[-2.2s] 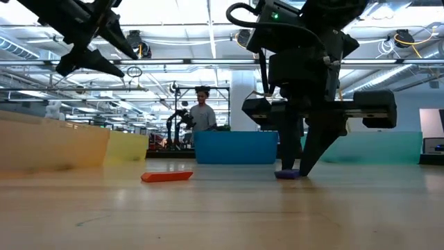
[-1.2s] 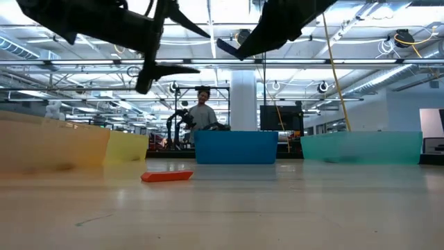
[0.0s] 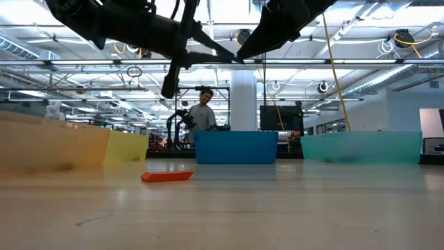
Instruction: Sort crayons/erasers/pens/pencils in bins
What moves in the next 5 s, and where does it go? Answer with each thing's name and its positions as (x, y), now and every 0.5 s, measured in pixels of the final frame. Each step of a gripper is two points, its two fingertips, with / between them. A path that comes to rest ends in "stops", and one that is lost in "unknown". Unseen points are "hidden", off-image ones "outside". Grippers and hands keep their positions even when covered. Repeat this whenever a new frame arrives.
purple eraser: (230, 56) (161, 93) (106, 122) hidden hidden hidden hidden hidden hidden hidden hidden
robot's left gripper: (232, 56)/(232, 54) (152, 83)/(153, 82) (102, 127)/(104, 127) (93, 149)/(102, 150) (86, 129)/(100, 130) (77, 151)/(91, 154) (93, 137)/(107, 138) (111, 94)/(123, 90) (121, 73)/(129, 63) (125, 59)/(130, 45) (125, 59)/(130, 45)
robot's right gripper: (239, 54)/(240, 56) (259, 56)/(258, 61) (272, 48)/(270, 60) (281, 45)/(279, 59) (270, 47)/(259, 59) (258, 46)/(249, 59) (262, 51)/(252, 62) (202, 90)/(190, 96) (179, 168)/(165, 161) (198, 187)/(186, 180) (199, 193)/(193, 189)

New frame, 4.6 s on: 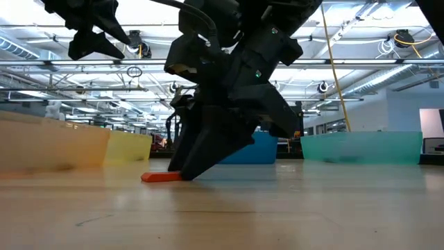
red eraser: (166, 176) (166, 176) (176, 97) (182, 47) (176, 51) (149, 79) (122, 107) (106, 124) hidden hidden hidden
robot's left gripper: (125, 58)/(129, 45) (124, 59)/(130, 45) (132, 69)/(142, 50) (176, 64)/(187, 33) (189, 46)/(189, 44) (194, 33)/(194, 31) (133, 100)/(134, 99) (108, 136)/(109, 136) (104, 143)/(118, 146) (135, 95)/(141, 91) (142, 77)/(142, 76)
robot's right gripper: (200, 190)/(190, 184) (198, 191)/(192, 187) (188, 87)/(186, 86) (190, 46)/(191, 47) (190, 47)/(191, 48) (199, 23)/(202, 25) outside outside outside outside (293, 14)/(293, 17)

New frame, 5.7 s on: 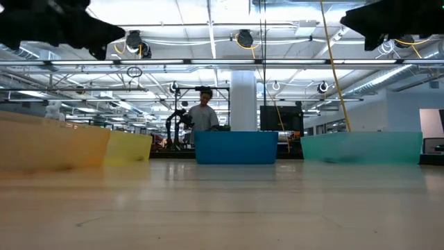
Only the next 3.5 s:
robot's left gripper: (127, 33)/(125, 32) (67, 10)/(64, 9) (43, 30)/(38, 29) (113, 85)/(112, 83) (113, 89)/(112, 89) stops
robot's right gripper: (341, 15)/(338, 19) outside (372, 35)/(364, 39) (369, 54)/(362, 57) stops

